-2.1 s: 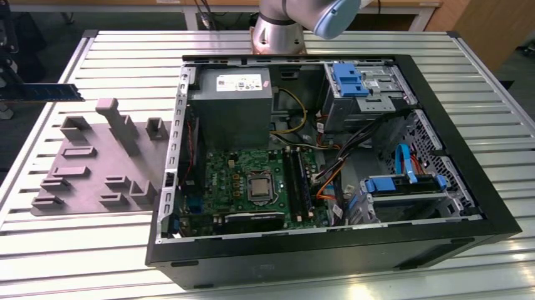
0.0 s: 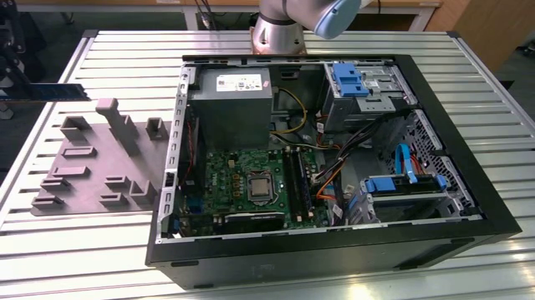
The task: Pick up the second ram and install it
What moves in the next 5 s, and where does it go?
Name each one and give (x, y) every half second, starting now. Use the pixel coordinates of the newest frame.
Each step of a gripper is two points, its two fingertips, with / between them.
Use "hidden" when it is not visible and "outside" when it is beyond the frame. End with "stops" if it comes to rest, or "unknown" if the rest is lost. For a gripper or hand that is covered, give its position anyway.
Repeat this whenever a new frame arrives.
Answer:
blue RAM stick: (25, 92) (27, 92) (29, 92) (31, 92) (34, 92) (38, 92) (43, 92) (47, 92) (53, 92) (61, 92) (68, 92)
gripper: (28, 97)/(26, 100) (29, 97)/(28, 99) (31, 97)/(30, 99) (33, 97)/(31, 99) (35, 97)/(34, 99) (39, 97)/(37, 99) (44, 97)/(42, 99) (49, 97)/(47, 99) (54, 97)/(53, 99) (61, 97)/(60, 99) (68, 96)/(66, 98)

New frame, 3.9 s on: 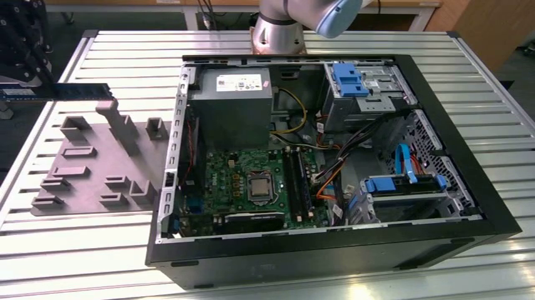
blue RAM stick: (51, 92) (59, 92) (67, 92) (73, 92) (79, 91) (86, 91) (91, 91) (96, 91) (100, 91) (103, 91) (106, 91)
gripper: (53, 97)/(52, 99) (60, 97)/(59, 99) (66, 97)/(65, 99) (72, 96)/(71, 98) (79, 96)/(77, 98) (85, 96)/(84, 98) (91, 96)/(89, 98) (95, 96)/(94, 98) (98, 96)/(97, 98) (101, 96)/(100, 98) (104, 96)/(103, 98)

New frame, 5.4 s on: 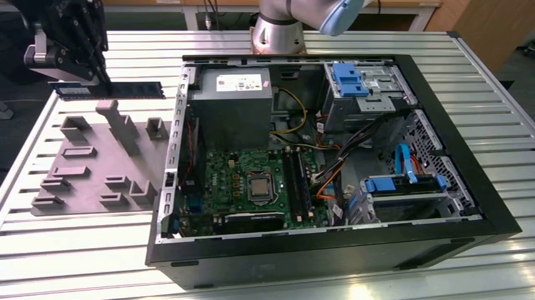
blue RAM stick: (108, 91) (111, 90) (116, 90) (121, 90) (125, 90) (129, 90) (132, 90) (137, 90) (142, 89) (147, 89) (153, 89)
gripper: (106, 96)/(105, 97) (109, 95)/(108, 97) (113, 95)/(113, 97) (118, 95)/(117, 97) (122, 95)/(121, 97) (126, 95)/(125, 97) (130, 95)/(129, 97) (134, 95)/(133, 97) (139, 95)/(139, 97) (145, 95)/(144, 97) (149, 94)/(149, 96)

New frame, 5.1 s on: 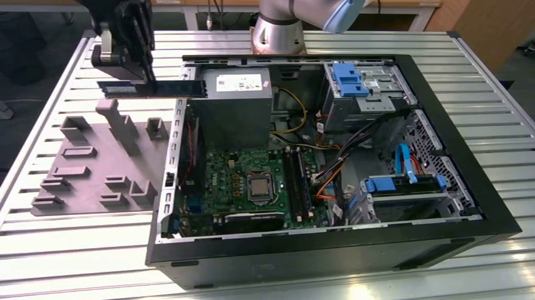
blue RAM stick: (154, 89) (159, 89) (165, 89) (171, 88) (176, 88) (183, 88) (190, 88) (198, 88) (205, 88) (213, 88) (220, 88)
gripper: (150, 94)/(150, 96) (156, 94)/(155, 96) (162, 94)/(161, 96) (167, 94)/(166, 96) (172, 94)/(171, 96) (178, 94)/(177, 96) (185, 93)/(185, 95) (193, 93)/(193, 95) (201, 93)/(200, 95) (208, 93)/(208, 95) (215, 93)/(215, 95)

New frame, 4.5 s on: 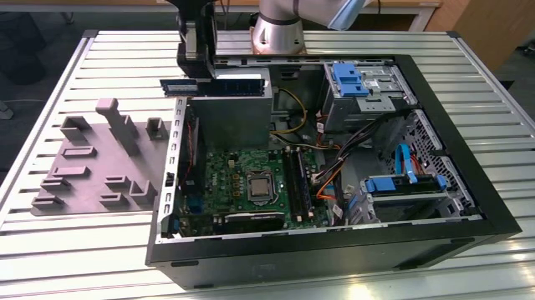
blue RAM stick: (213, 88) (220, 88) (229, 87) (239, 87) (254, 87) (269, 86) (282, 86) (286, 86) (287, 86) stops
gripper: (208, 93)/(208, 95) (215, 93)/(215, 95) (224, 92)/(223, 94) (233, 92)/(233, 94) (243, 92)/(243, 94) (263, 92)/(263, 93) (276, 91)/(276, 93) (284, 91)/(285, 93) stops

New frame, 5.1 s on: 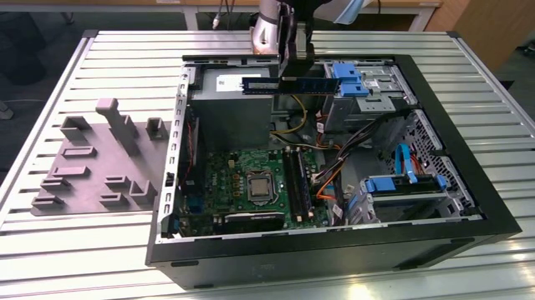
blue RAM stick: (291, 86) (291, 86) (291, 87) (291, 87) (291, 88) (290, 89) (290, 91) (290, 92) (290, 95) (290, 97) (290, 99)

